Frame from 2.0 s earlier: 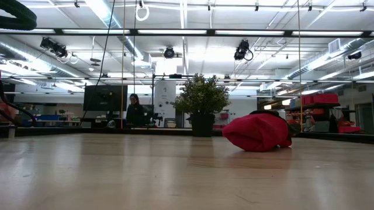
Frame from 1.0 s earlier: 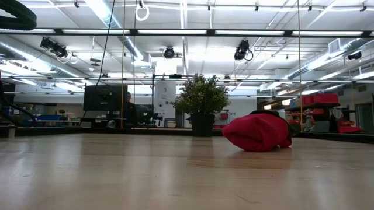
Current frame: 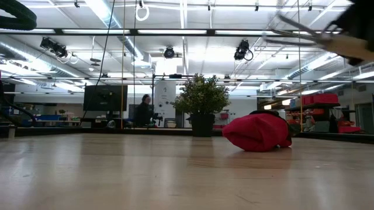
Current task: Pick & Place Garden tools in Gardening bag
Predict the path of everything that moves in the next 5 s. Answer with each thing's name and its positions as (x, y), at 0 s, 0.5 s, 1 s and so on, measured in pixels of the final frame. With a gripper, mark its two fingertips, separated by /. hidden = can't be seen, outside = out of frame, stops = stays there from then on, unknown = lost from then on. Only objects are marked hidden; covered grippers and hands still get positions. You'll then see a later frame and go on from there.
wooden-handled hand rake: (333, 42) (288, 27) (244, 12) (217, 4) (213, 4) (214, 7) (214, 5) (213, 4) stops
robot's left gripper: outside outside outside outside outside (184, 15)/(183, 20) (188, 7)/(188, 3) (183, 7)/(181, 3) (178, 17)/(174, 15) (184, 10)/(181, 11) (184, 10)/(183, 9)
robot's right gripper: (371, 57)/(361, 63) (268, 20)/(267, 27) (236, 8)/(237, 15) outside/(212, 1) outside/(209, 6) (208, 6)/(209, 12) (208, 4)/(209, 10) (208, 1)/(208, 7) stops

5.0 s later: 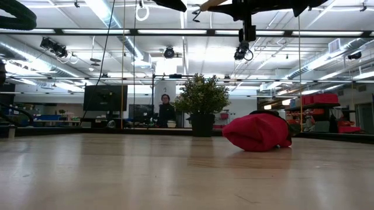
wooden-handled hand rake: (212, 2) (203, 0) (203, 0) (202, 0) (200, 0) (198, 0) (198, 0) hidden hidden (201, 0) (201, 0)
robot's left gripper: (184, 10)/(183, 9) (184, 10)/(183, 8) (184, 10)/(183, 9) (184, 10)/(183, 8) (187, 1)/outside outside outside outside outside outside outside
robot's right gripper: outside/(208, 5) outside outside outside outside outside outside outside outside stops

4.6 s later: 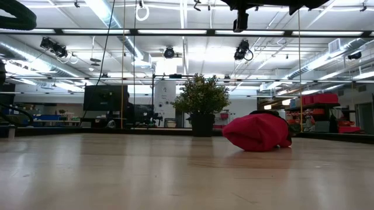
wooden-handled hand rake: (201, 0) (201, 0) (201, 1) (201, 1) (201, 1) (200, 1) (199, 2) (193, 2) (185, 1) hidden hidden
robot's left gripper: outside outside outside outside/(203, 7) outside/(204, 6) outside/(205, 3) outside/(205, 1) outside outside outside outside
robot's right gripper: outside outside outside outside outside outside outside outside outside/(218, 4) outside/(217, 2) (216, 1)/(216, 1)

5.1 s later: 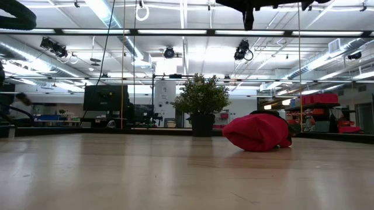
robot's right gripper: outside outside outside outside (215, 0)/(215, 0) (215, 0)/(215, 0) (215, 0)/(215, 0) (215, 0)/(215, 0) outside outside/(215, 0) (219, 11)/(219, 21)

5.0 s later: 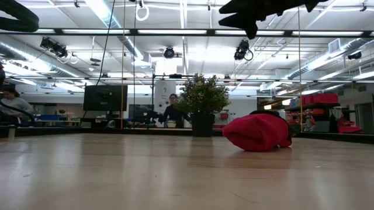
robot's right gripper: (219, 11)/(219, 21) (228, 7)/(225, 23) (250, 2)/(245, 17) (265, 8)/(259, 19) (280, 42)/(265, 47) (290, 77)/(268, 78) (298, 104)/(265, 102) (298, 114)/(260, 111) (296, 134)/(259, 128) (295, 142)/(258, 135) (287, 141)/(260, 135)

